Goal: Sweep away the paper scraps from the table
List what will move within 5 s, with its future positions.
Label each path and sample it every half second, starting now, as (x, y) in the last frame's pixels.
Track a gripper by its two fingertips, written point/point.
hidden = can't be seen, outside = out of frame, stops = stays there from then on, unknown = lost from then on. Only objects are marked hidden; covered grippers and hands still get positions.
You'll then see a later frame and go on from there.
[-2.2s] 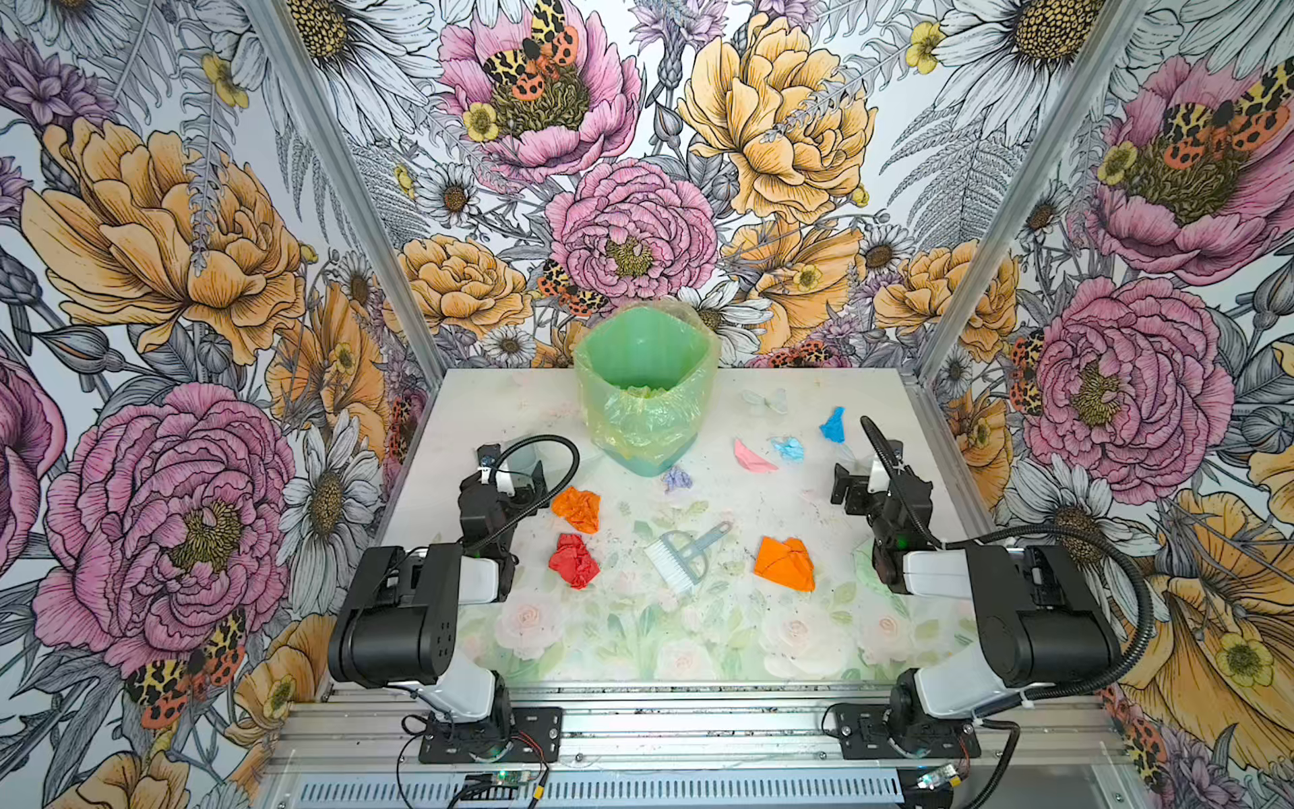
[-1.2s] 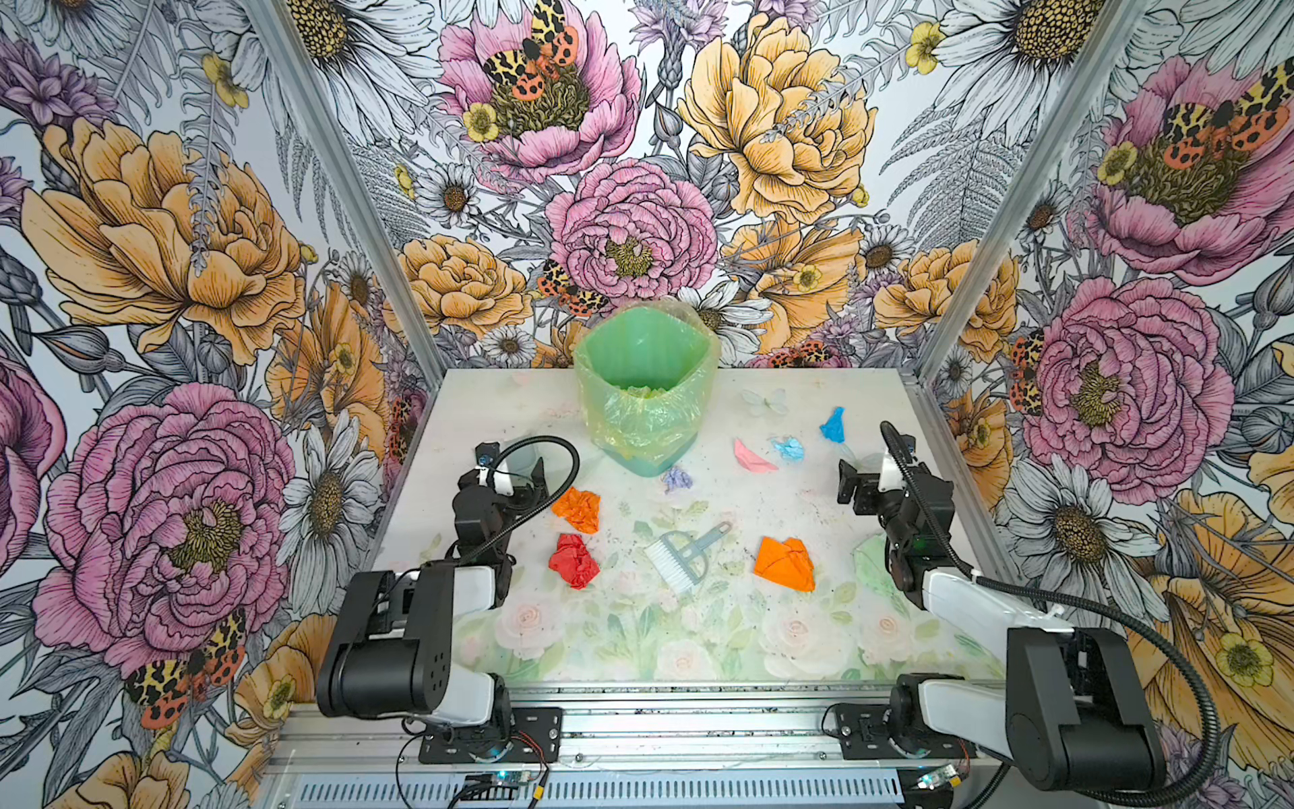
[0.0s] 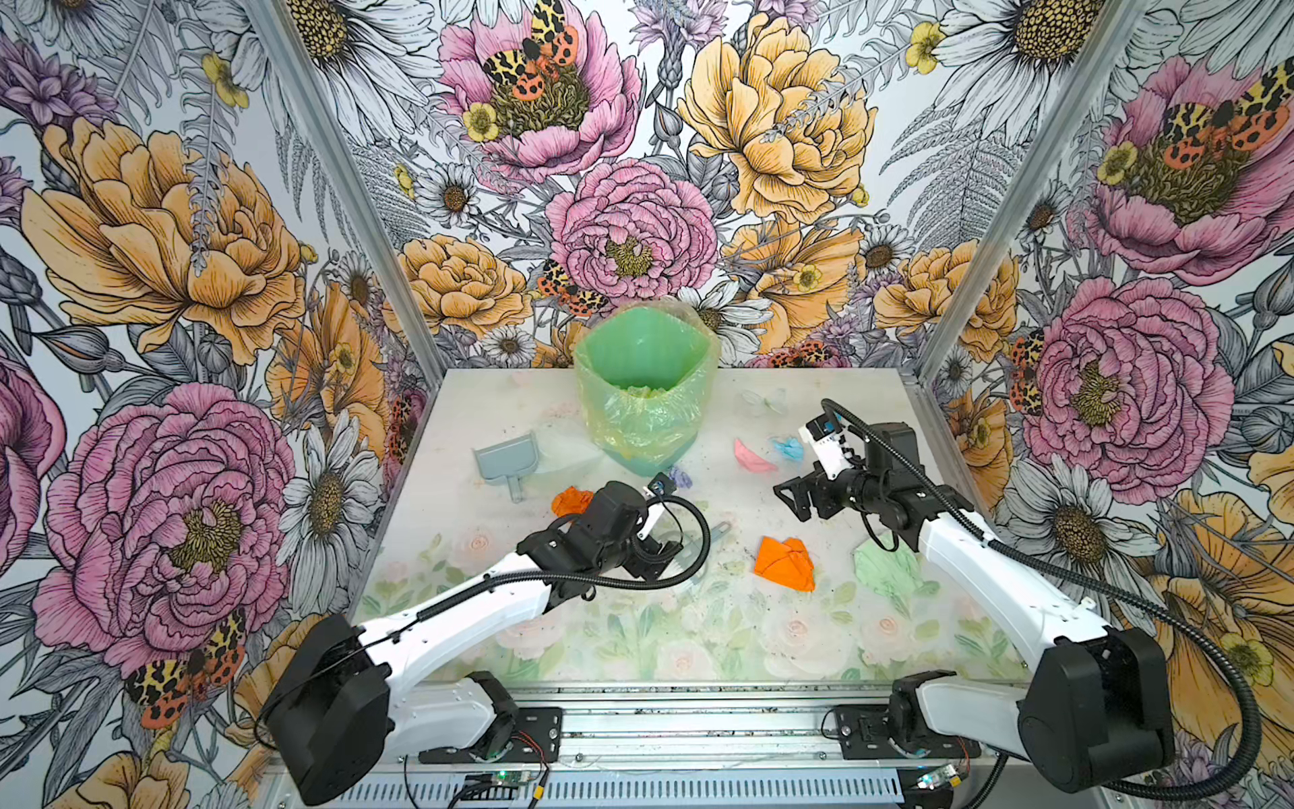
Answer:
robot's left gripper: (632, 509)/(673, 546) (652, 525)/(687, 566) (661, 531)/(690, 566) (671, 539)/(693, 567) (676, 545)/(693, 566) (684, 544)/(699, 563) stops

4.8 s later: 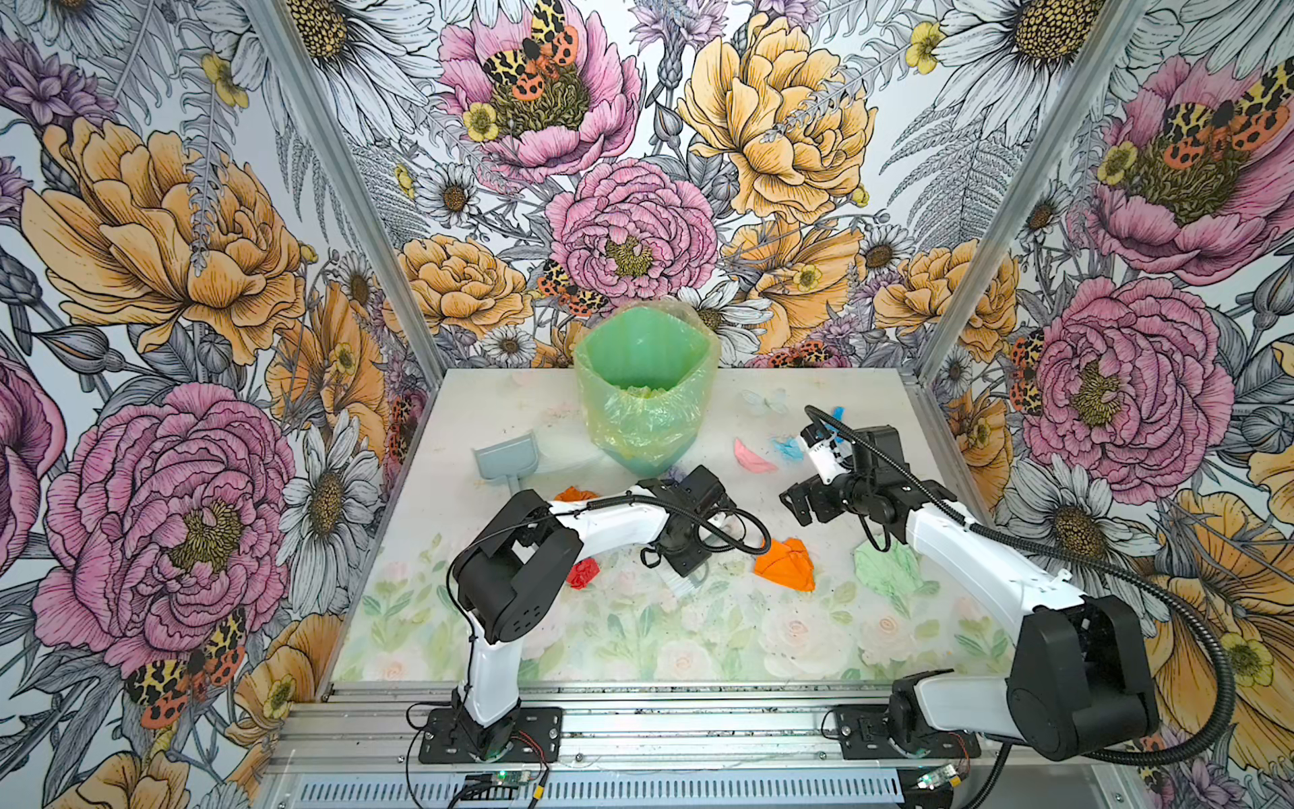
small grey-blue brush: (687, 556) (686, 555) (680, 547) (687, 553) (688, 547) (691, 543) (693, 538) (695, 535) stops
robot's left gripper: (684, 554)/(692, 564) (685, 555)/(693, 564) (683, 535)/(690, 545) (694, 543)/(700, 553) (700, 533)/(704, 543) (700, 529)/(703, 538) stops
robot's right gripper: (782, 498)/(822, 475) (778, 499)/(816, 477) (758, 507)/(786, 484) (747, 503)/(760, 481) (739, 504)/(747, 480) (726, 515)/(730, 488) (715, 521)/(718, 494) (711, 523)/(713, 500) stops

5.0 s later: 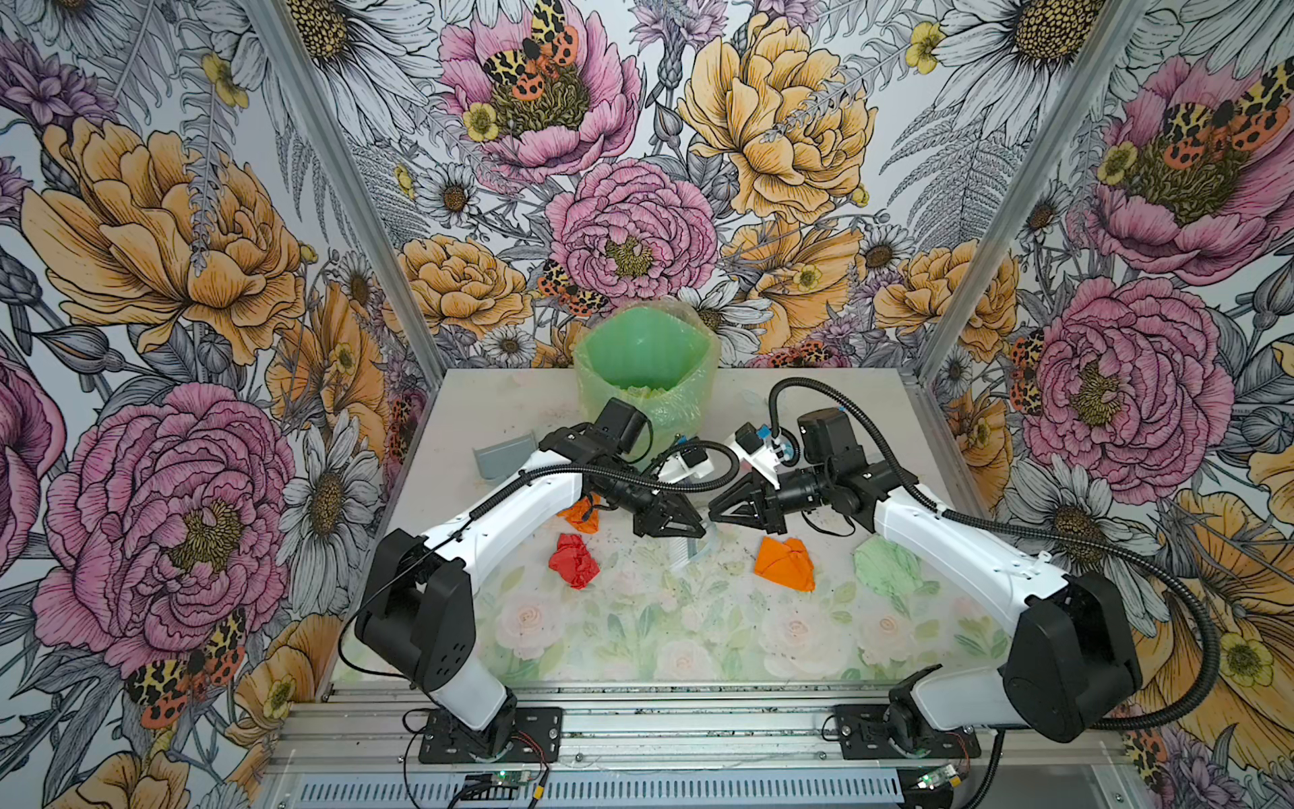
small grey-blue brush: (700, 528) (702, 526) (702, 524) (705, 521) (718, 506) (747, 481) (761, 472) stops
robot's left gripper: (700, 524)/(702, 533) (700, 520)/(703, 531) (695, 513)/(700, 528) (664, 498)/(673, 514) (611, 478)/(634, 491) (586, 516)/(617, 520) (571, 529)/(603, 525) (548, 545)/(580, 533) (484, 540)/(533, 509) (480, 517)/(528, 491) (490, 507)/(536, 484)
robot's right gripper: (710, 515)/(710, 510) (710, 513)/(711, 508) (712, 510)/(713, 504) (715, 507)/(716, 501) (724, 493)/(727, 487) (755, 466)/(762, 463) (775, 454)/(783, 453) stops

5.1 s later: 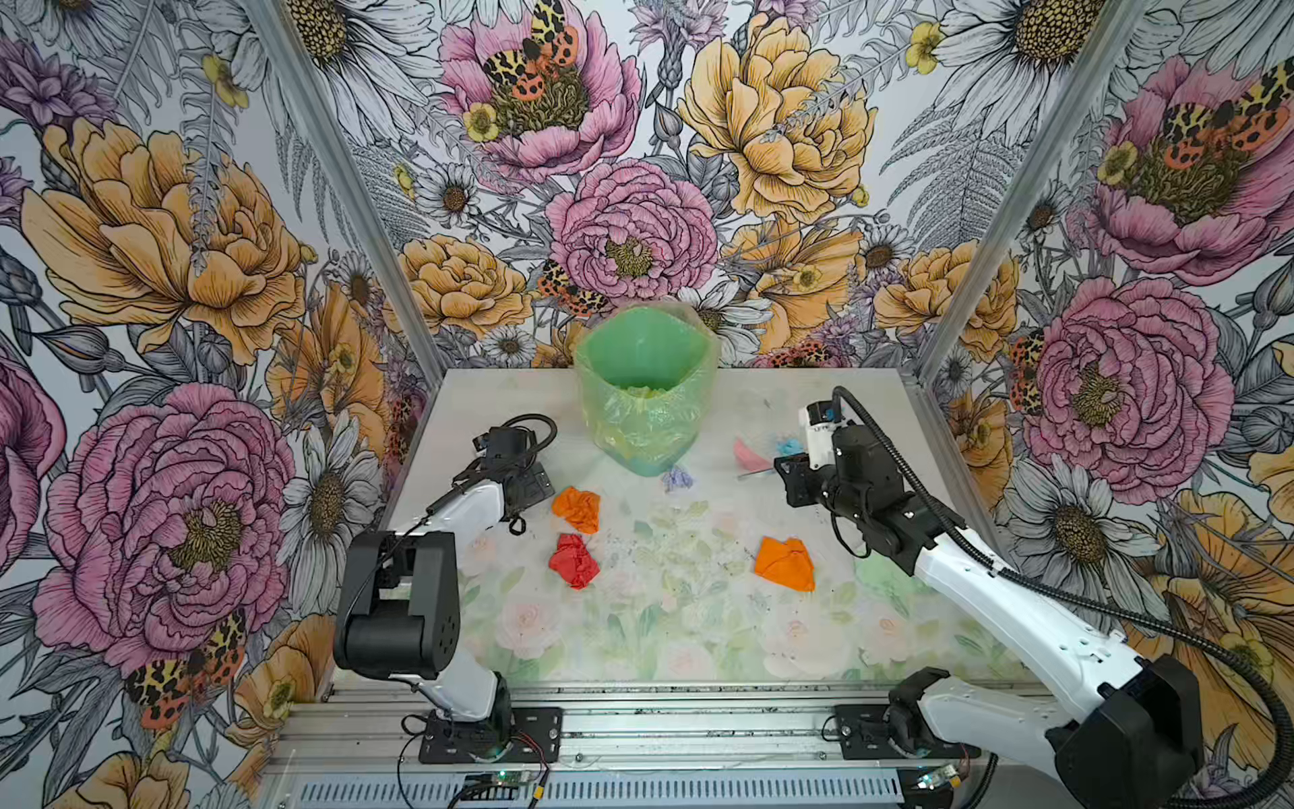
small grey-blue brush: (766, 473) (767, 476) (768, 478) (768, 479) (768, 479) (768, 479) (768, 479) (768, 479) (765, 481) (747, 491) (689, 514)
robot's left gripper: (492, 510)/(537, 486) (501, 505)/(539, 485) (503, 494)/(539, 477) (499, 498)/(533, 485) (501, 495)/(530, 483) (499, 495)/(525, 485) (504, 489)/(520, 483) (508, 486)/(518, 483) (511, 484)/(520, 481) (524, 489)/(534, 486) (512, 493)/(522, 489)
robot's right gripper: (777, 462)/(785, 461) (777, 464)/(785, 463) (780, 465)/(788, 464) (781, 466)/(788, 465) (781, 466)/(788, 465) (781, 466)/(788, 465) (781, 466)/(788, 465) (781, 466)/(788, 465) (781, 466)/(788, 465) (770, 471)/(777, 469) (699, 503)/(703, 497)

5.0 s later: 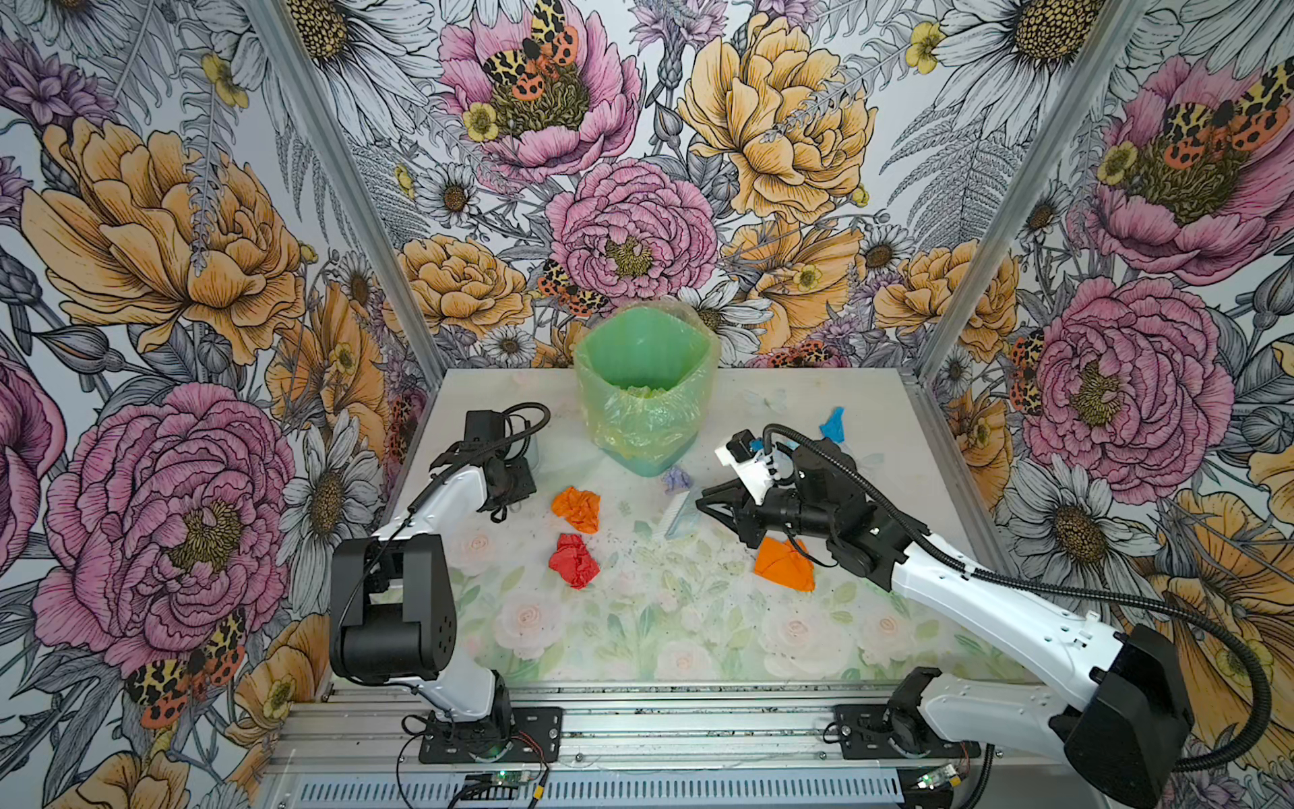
small grey-blue brush: (689, 514) (597, 565) (568, 568) (604, 571) (622, 536) (597, 515) (612, 528) (631, 538) (667, 518) (702, 499) (730, 488)
grey-blue dustpan: (501, 461) (497, 467) (497, 467) (503, 468) (510, 472) (507, 475) (506, 475) (509, 475) (541, 491) (571, 509) (592, 535)
red paper scrap: (574, 560) (574, 560) (576, 560) (621, 552) (660, 546) (665, 546) (665, 546) (665, 546) (678, 547) stops
crumpled orange paper scrap: (576, 508) (576, 508) (576, 508) (576, 508) (576, 508) (582, 508) (597, 508) (617, 508) (639, 508) (657, 508) (657, 510)
robot's left gripper: (512, 493)/(522, 489) (508, 500)/(517, 496) (509, 501)/(519, 497) (515, 501)/(525, 497) (521, 502)/(531, 499) (517, 511)/(527, 507) (516, 509)/(526, 505) (521, 508)/(531, 505) (547, 521)/(557, 518) (576, 544)/(586, 543) (599, 573)/(610, 573)
robot's right gripper: (698, 503)/(703, 497) (607, 552)/(610, 544) (573, 559)/(575, 551) (608, 576)/(610, 568) (648, 530)/(651, 523) (589, 515)/(592, 508) (597, 521)/(600, 515) (640, 527)/(644, 521) (684, 518)/(689, 512) (708, 491)/(713, 486) (741, 479)/(749, 476)

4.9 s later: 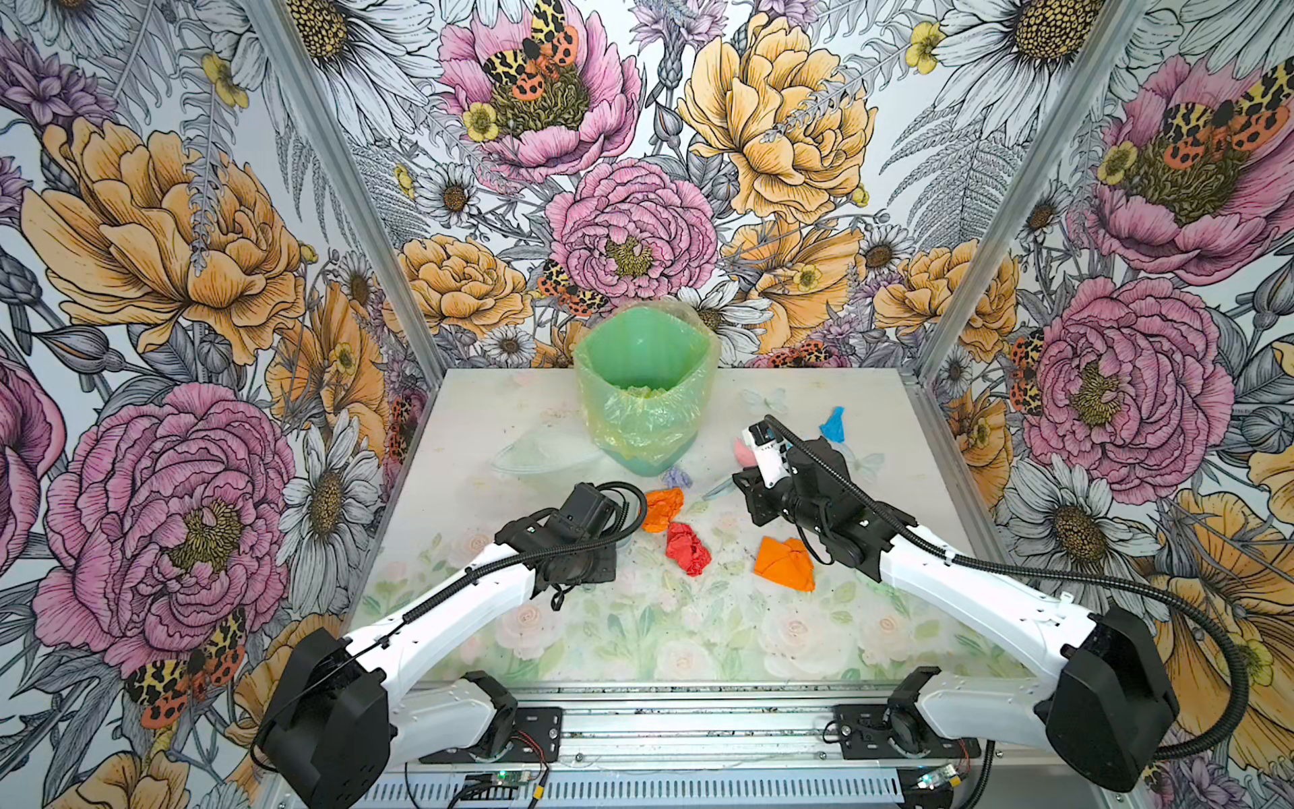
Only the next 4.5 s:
small grey-blue brush: (728, 487) (740, 491) (742, 504) (738, 511) (730, 528) (717, 548) (700, 559) (695, 553) (699, 539) (708, 528)
grey-blue dustpan: (590, 530) (600, 557) (612, 581) (639, 593) (653, 595) (655, 593) (654, 590) (652, 581) (650, 568) (649, 560)
red paper scrap: (687, 548) (687, 548) (687, 548) (687, 548) (687, 548) (679, 566) hidden hidden hidden (653, 558)
robot's left gripper: (593, 563)/(604, 563) (608, 597)/(619, 598) (601, 628)/(613, 630) (614, 643)/(625, 647) (625, 641)/(636, 646) (627, 639)/(638, 643) (632, 636)/(642, 640) (626, 620)/(636, 624) (625, 608)/(636, 613) (631, 587)/(642, 592)
robot's right gripper: (736, 477)/(743, 473) (751, 483)/(758, 481) (748, 487)/(756, 485) (745, 495)/(753, 493) (729, 515)/(736, 512) (719, 534)/(726, 530) (703, 552)/(709, 548) (702, 551)/(708, 546) (707, 536)/(713, 531) (738, 498)/(745, 494)

